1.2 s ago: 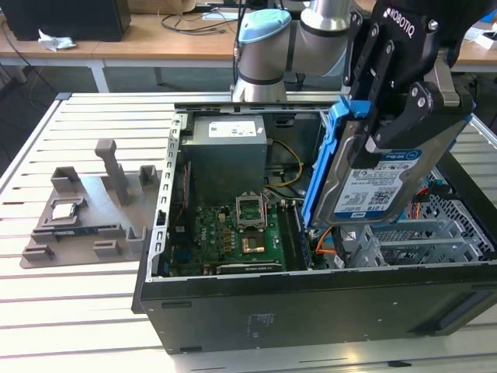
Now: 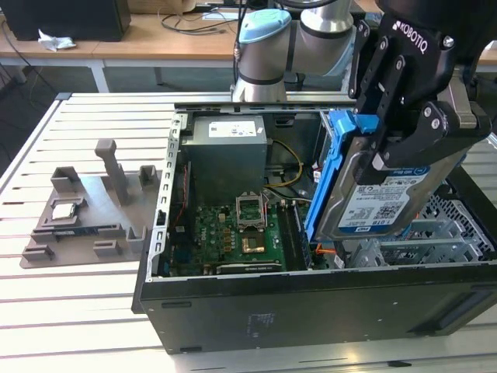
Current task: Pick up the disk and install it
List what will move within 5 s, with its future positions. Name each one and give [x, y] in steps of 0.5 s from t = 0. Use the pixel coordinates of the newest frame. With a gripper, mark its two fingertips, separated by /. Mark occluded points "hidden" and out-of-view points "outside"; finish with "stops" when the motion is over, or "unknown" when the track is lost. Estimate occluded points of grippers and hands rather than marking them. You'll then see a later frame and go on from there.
hard disk in blue caddy: [382, 178] [399, 176] [415, 174] [432, 172] [449, 172] [460, 173] [461, 173] [461, 173] [461, 173] [460, 175] [458, 178]
black Robotiq gripper: [370, 182]/[365, 167] [387, 179]/[382, 165] [405, 177]/[399, 163] [422, 175]/[417, 161] [440, 174]/[434, 161] [453, 175]/[447, 162] [454, 175]/[447, 162] [454, 175]/[448, 162] [454, 175]/[448, 162] [453, 178]/[446, 165] [451, 181]/[445, 167]

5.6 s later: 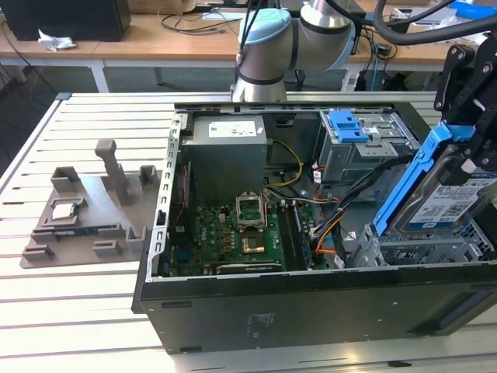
hard disk in blue caddy: [456, 182] [454, 183] [453, 186] [450, 189] [445, 195] [442, 200] [439, 204] [437, 206] [436, 207] [426, 218] [402, 246]
black Robotiq gripper: [450, 184]/[443, 171] [448, 185]/[442, 172] [446, 187]/[440, 174] [444, 191]/[438, 178] [440, 198]/[434, 184] [436, 203]/[431, 190] [434, 207]/[428, 193] [431, 209]/[426, 196] [431, 210]/[425, 197] [431, 211]/[422, 194] [432, 213]/[417, 186]

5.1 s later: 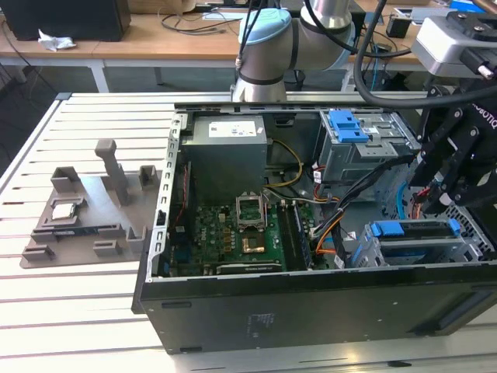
black Robotiq gripper: [433, 213]/[415, 185] [430, 209]/[417, 189] [427, 206]/[419, 193] [424, 202]/[421, 197] [425, 203]/[422, 198] [426, 204]/[423, 199] [427, 205]/[424, 200] [430, 205]/[427, 200] [444, 205]/[440, 200] [450, 204]/[447, 200] [453, 204]/[450, 200]

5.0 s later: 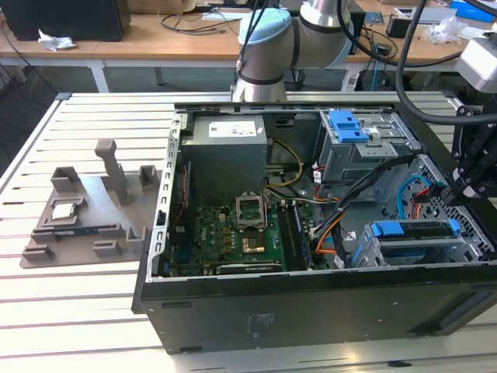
black Robotiq gripper: [453, 204]/[450, 200] [456, 205]/[446, 198] [459, 206]/[443, 196] [462, 207]/[440, 195] [457, 197]/[437, 180] [451, 191]/[435, 172] [449, 195]/[432, 175] [446, 195]/[432, 179] [443, 195]/[432, 184] [440, 194]/[432, 189] [438, 200]/[432, 196]

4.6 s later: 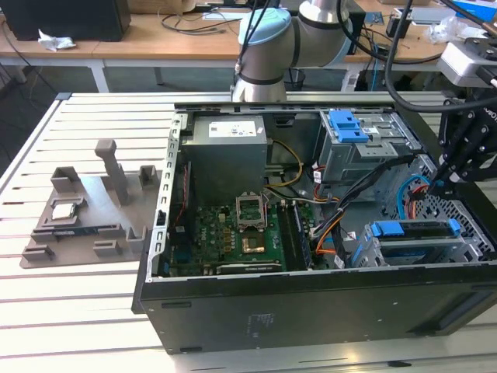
power connector with red and orange wires: [418, 197] [419, 201] [419, 205] [420, 209] [421, 214] stops
black Robotiq gripper: [440, 194]/[433, 190] [438, 202]/[431, 197] [437, 209]/[430, 205] [435, 216]/[429, 212] [434, 224]/[428, 220] stops

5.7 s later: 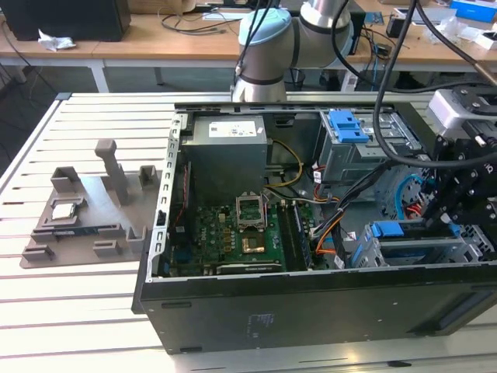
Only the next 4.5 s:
black Robotiq gripper: [431, 228]/[425, 224] [441, 214]/[433, 209] [451, 199]/[442, 194] [460, 185]/[451, 179] [461, 183]/[451, 177] [456, 188]/[444, 182] [450, 193]/[438, 188] [445, 198]/[432, 193] [441, 201]/[430, 196] [439, 199]/[431, 195]

